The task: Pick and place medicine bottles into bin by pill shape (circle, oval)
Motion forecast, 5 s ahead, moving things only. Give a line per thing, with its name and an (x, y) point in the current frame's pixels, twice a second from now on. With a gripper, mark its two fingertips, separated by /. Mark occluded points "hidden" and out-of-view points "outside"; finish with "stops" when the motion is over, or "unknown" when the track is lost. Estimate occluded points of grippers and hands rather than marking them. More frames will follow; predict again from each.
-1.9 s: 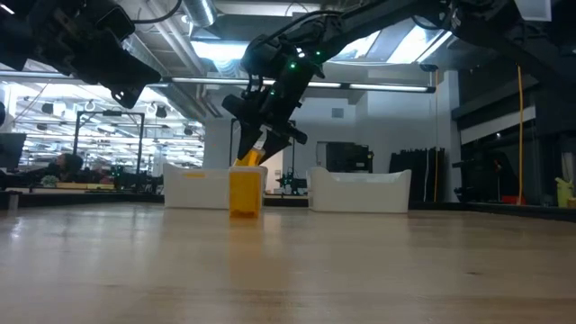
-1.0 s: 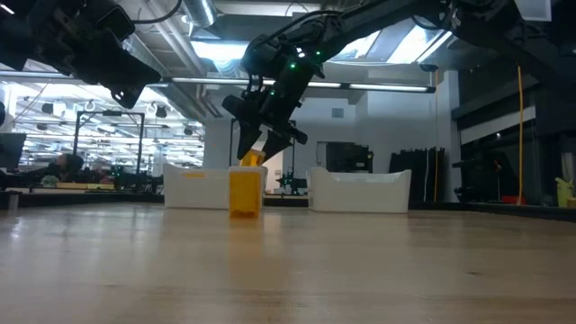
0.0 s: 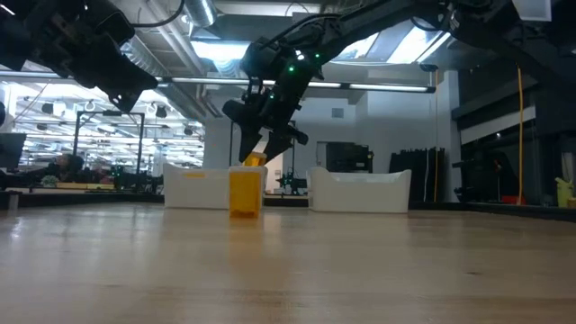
robot's left gripper: (157, 86)/(157, 86) (157, 85)/(157, 85) (157, 85)/(157, 85) (156, 85)/(156, 85) (156, 85)/(156, 85) (156, 85)/(156, 85) (169, 87)/(169, 87) (215, 126)/(215, 126) (268, 115)/(268, 115) (256, 152)/(271, 143) (238, 163)/(258, 155)
robot's right gripper: (241, 160)/(260, 165) (238, 161)/(256, 166) (238, 162)/(253, 165) (238, 163)/(252, 164) (237, 163)/(254, 165) (233, 151)/(252, 156) (268, 96)/(291, 107) (332, 50)/(354, 58) (408, 23)/(422, 31) (470, 37)/(483, 45) (477, 39)/(488, 47)

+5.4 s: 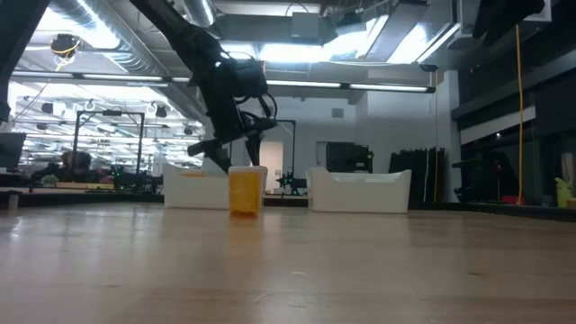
amber pill bottle with white cap: hidden hidden hidden hidden (242, 165) (266, 140) (290, 115) (309, 104) (343, 109) (365, 151) (376, 174)
robot's left gripper: (236, 180)/(257, 174) (233, 196)/(255, 191) (225, 195)/(246, 192) (225, 193)/(240, 193) (232, 159)/(246, 159) (256, 134)/(269, 136) (284, 108)/(296, 109) (315, 82)/(328, 74) (340, 98)/(352, 90) (364, 131)/(375, 127) (391, 129)/(405, 125)
robot's right gripper: (475, 39)/(486, 46) (475, 39)/(486, 46) (470, 37)/(481, 45) (470, 37)/(481, 45) (470, 37)/(481, 45) (469, 37)/(480, 45) (469, 36)/(480, 45) (469, 36)/(480, 45) (468, 36)/(479, 44) (460, 33)/(472, 43) (462, 33)/(471, 42)

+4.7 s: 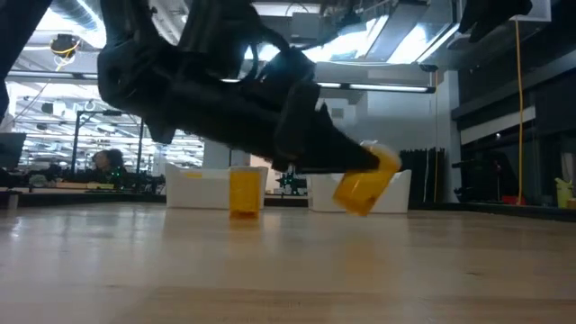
amber pill bottle with white cap: (367, 178) (382, 172) (397, 166) (395, 177) (395, 185) (400, 187) (406, 189) (408, 192) (409, 193) (416, 193) (424, 195)
robot's left gripper: (368, 165)/(379, 164) (395, 126)/(410, 119) (392, 153)/(407, 149) (391, 172)/(404, 170) (388, 180)/(401, 180) (398, 168)/(413, 169) (407, 178)/(422, 181) (401, 181)/(417, 178) (405, 179)/(428, 176) (414, 170)/(438, 164) (422, 175)/(448, 169)

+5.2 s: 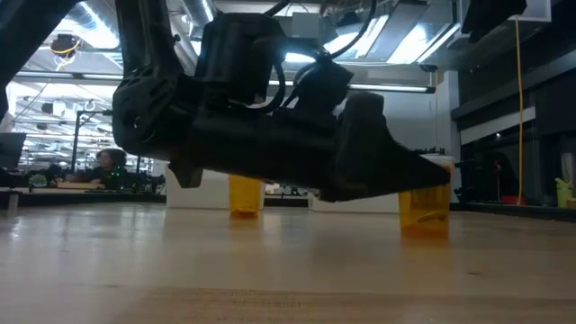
robot's left gripper: (423, 182)/(449, 178) (420, 192)/(449, 188) (399, 194)/(423, 191) (330, 143)/(337, 135) (224, 139)/(214, 138) (173, 141)/(158, 142) (166, 145)/(150, 145) (164, 146)/(148, 145) (164, 146)/(147, 146) (165, 123)/(142, 119) (164, 123)/(142, 120)
robot's right gripper: (464, 33)/(471, 43) (464, 33)/(471, 43) (464, 33)/(471, 43) (465, 27)/(475, 41) (439, 62)/(461, 76) (471, 65)/(511, 92) (574, 158)/outside (522, 169)/outside (481, 145)/(553, 182) (437, 155)/(509, 181) (407, 169)/(470, 185)

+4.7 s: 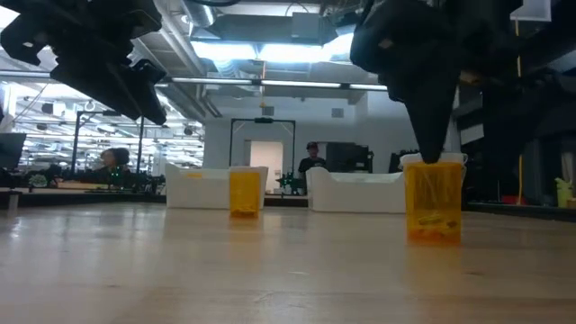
amber pill bottle with white cap: (434, 198) (429, 197) (429, 197) (386, 185) (343, 173) (300, 161) (288, 179) (282, 192) (279, 192) stops
robot's right gripper: (434, 166)/(502, 184) (396, 170)/(455, 186) (402, 169)/(448, 184) (400, 170)/(438, 182) (323, 114)/(352, 131) (289, 138)/(312, 152) (269, 160)/(291, 170) (268, 173)/(291, 181) (263, 172)/(287, 181) (258, 161)/(286, 175) (302, 105)/(319, 114)

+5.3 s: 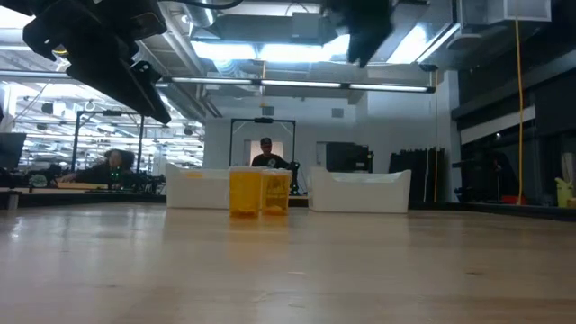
robot's left gripper: (169, 122)/(153, 116) (190, 105)/(180, 94) (223, 74)/(223, 54) (232, 62)/(234, 38) (241, 47)/(245, 22) (254, 34)/(257, 4) (267, 35)/(270, 3) (268, 28)/outside (266, 32)/(271, 0) (247, 68)/(260, 55) (246, 102)/(264, 82)
robot's right gripper: (348, 67)/(358, 71) (402, 24)/(399, 55) (442, 48)/(434, 73) (453, 86)/(448, 104) (450, 90)/(443, 104) (444, 96)/(439, 105) (448, 92)/(437, 99) stops

